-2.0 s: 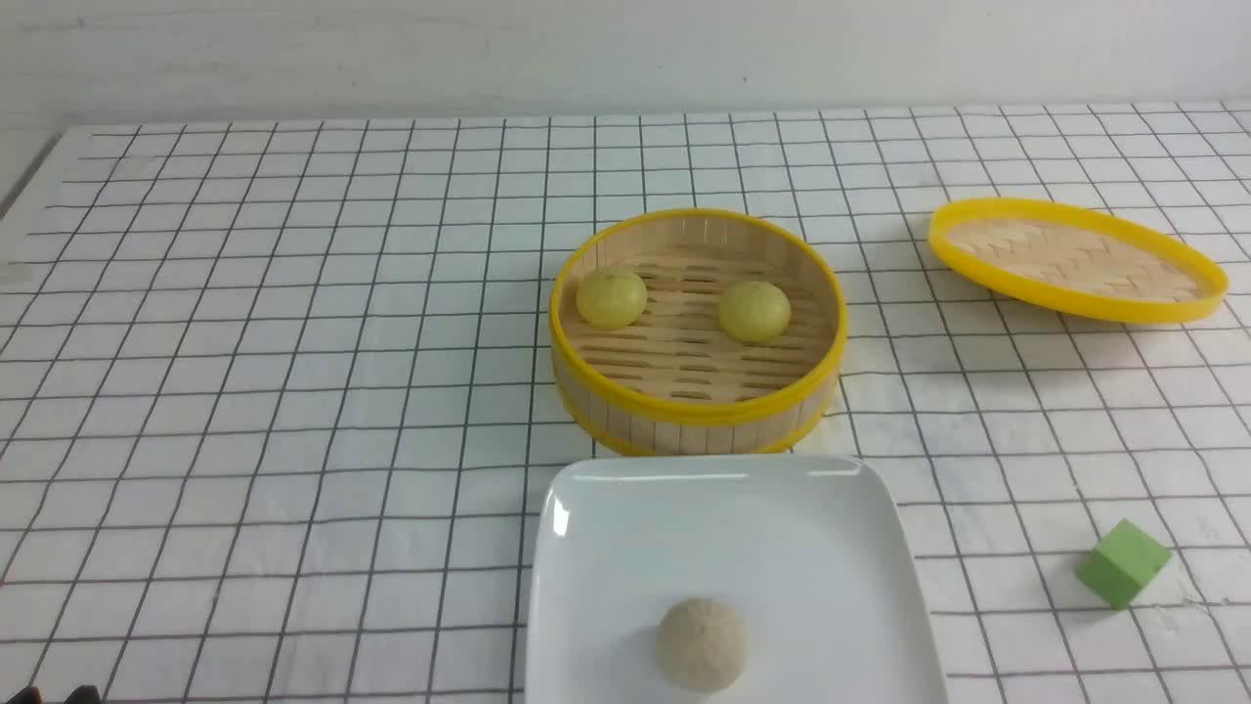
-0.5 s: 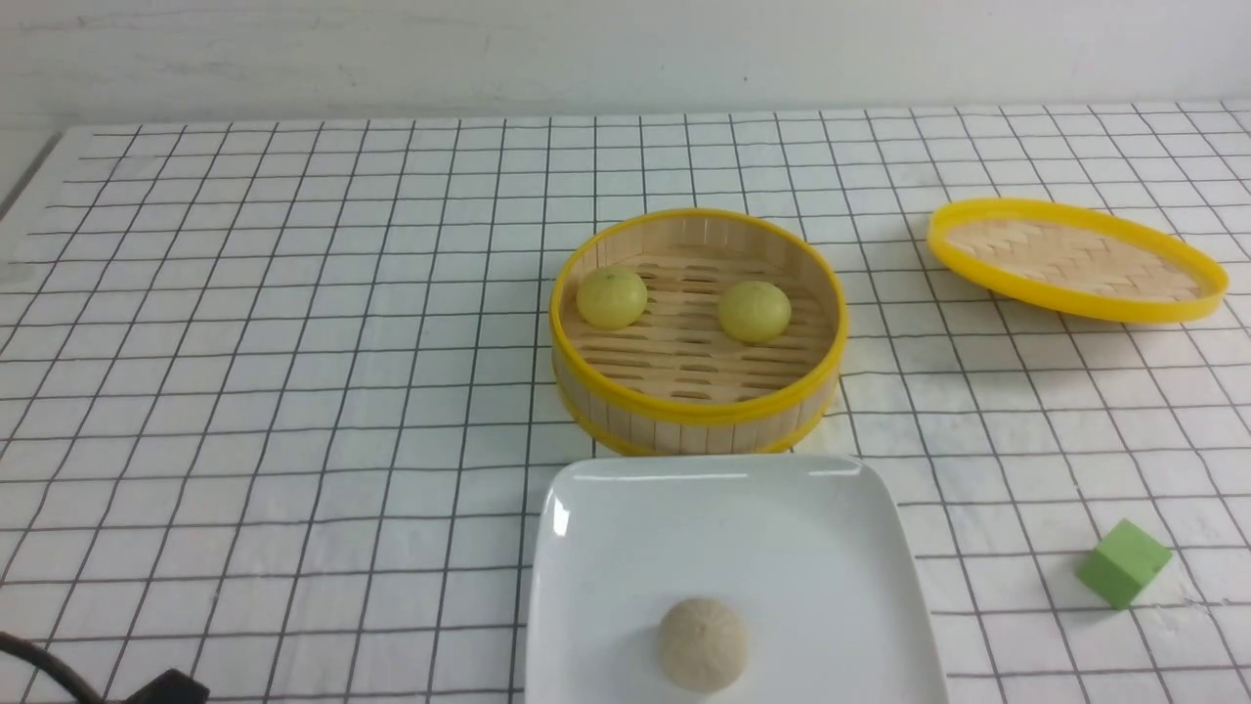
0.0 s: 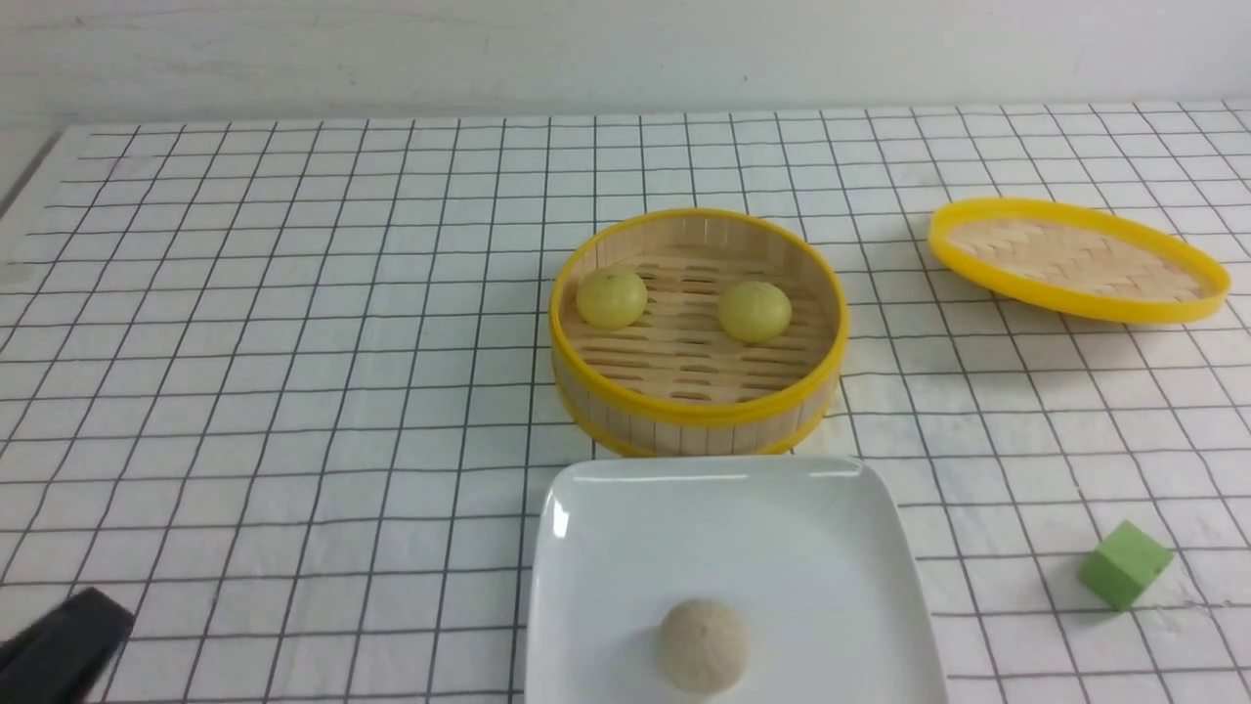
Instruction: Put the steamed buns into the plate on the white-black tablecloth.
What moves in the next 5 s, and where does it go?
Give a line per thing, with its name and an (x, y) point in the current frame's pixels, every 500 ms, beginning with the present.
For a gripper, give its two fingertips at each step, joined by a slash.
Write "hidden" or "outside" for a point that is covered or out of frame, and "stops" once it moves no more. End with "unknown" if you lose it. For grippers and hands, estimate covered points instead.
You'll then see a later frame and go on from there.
yellow steamed bun: (754, 311) (754, 311) (754, 311) (754, 311) (770, 275) (798, 430) (825, 569) (860, 573) stops
robot's left gripper: (97, 626)/(106, 616) outside outside outside outside outside/(264, 682) (200, 694)/(263, 670) (227, 664)/(237, 661) (461, 421)/(462, 421) (584, 260)/(636, 259) (598, 311)/(634, 313)
robot's right gripper: outside outside (873, 394)/(903, 391) (767, 298)/(815, 286) (755, 298)/(758, 298) (828, 331)/(846, 330) (792, 553)/(857, 554) (1094, 442)/(1131, 431) outside outside outside

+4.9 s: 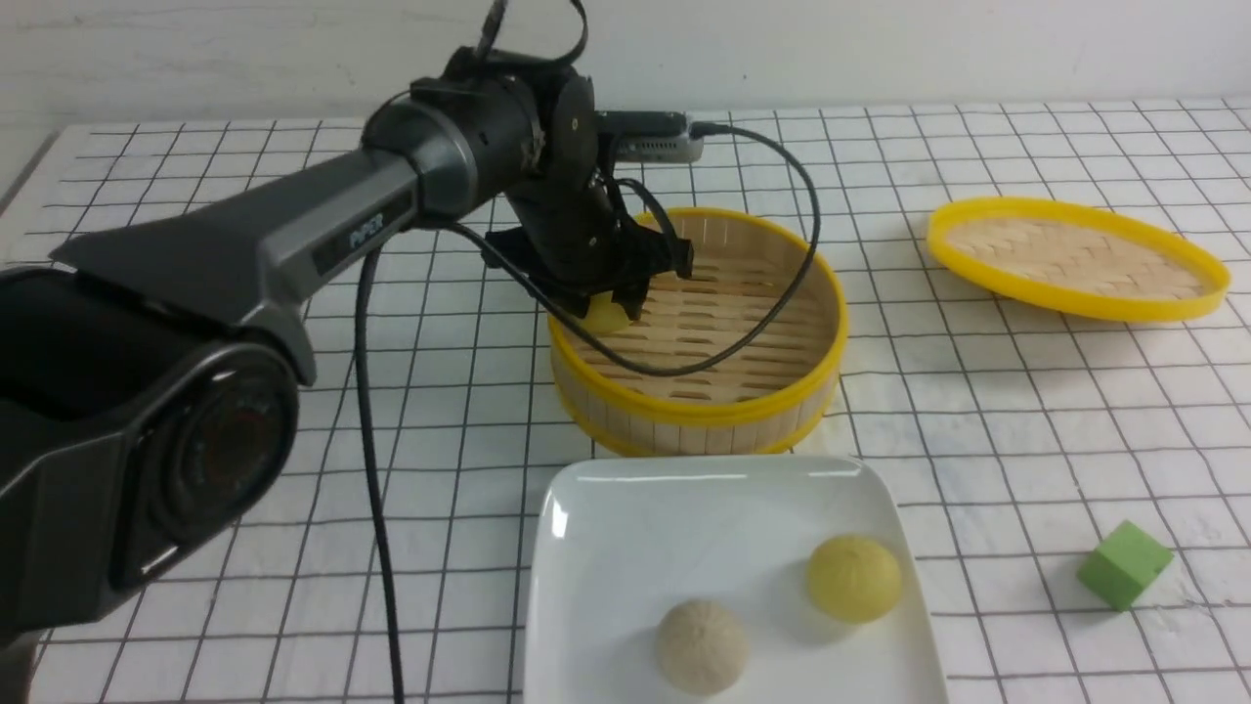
yellow steamed bun: (608, 303) (643, 260) (632, 454) (652, 551) (669, 566) stops
robot's left gripper: (591, 304)/(639, 307) (637, 251)/(640, 251) (548, 381)/(553, 382) (623, 533)/(675, 542) (639, 434)/(685, 442) (646, 454)/(646, 454) (641, 452)/(642, 452) (579, 356)/(581, 356) (333, 264)/(337, 264) (255, 407)/(260, 408) (288, 412)/(294, 414)

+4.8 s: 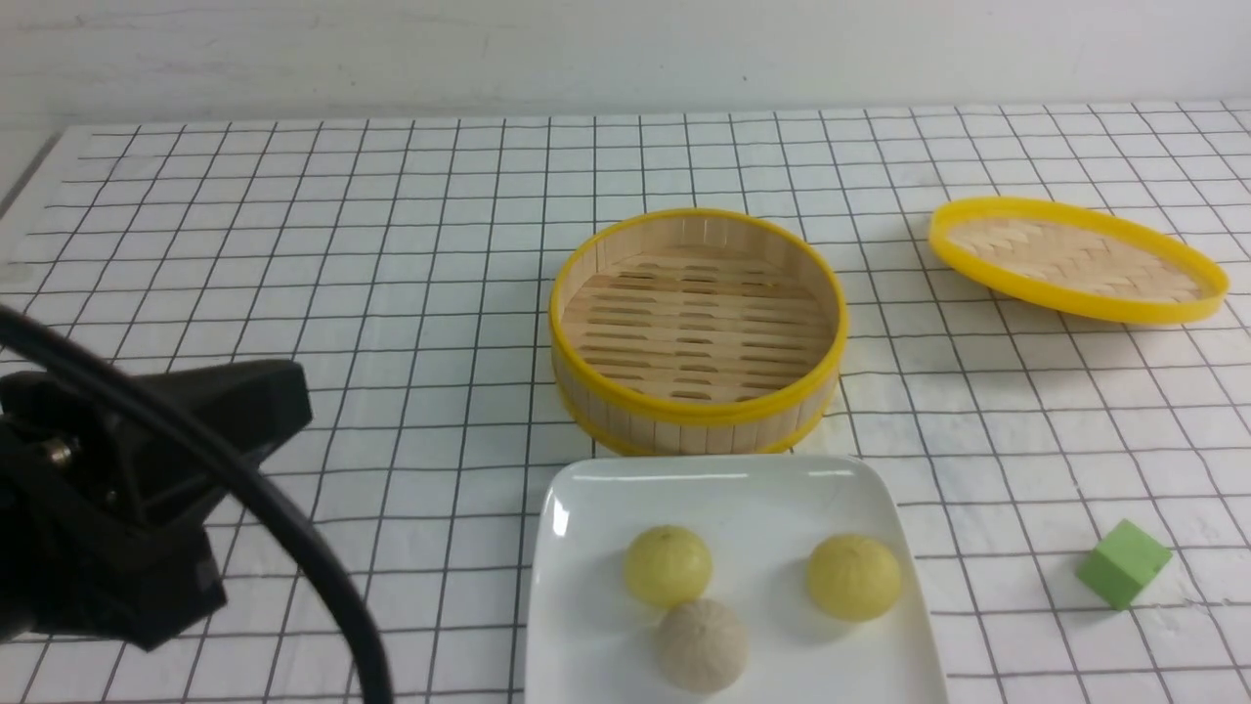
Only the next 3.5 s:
robot's left gripper: (289, 384)/(295, 385) (287, 420)/(294, 422) (102, 474)/(114, 476) (32, 661)/(49, 660) outside stops

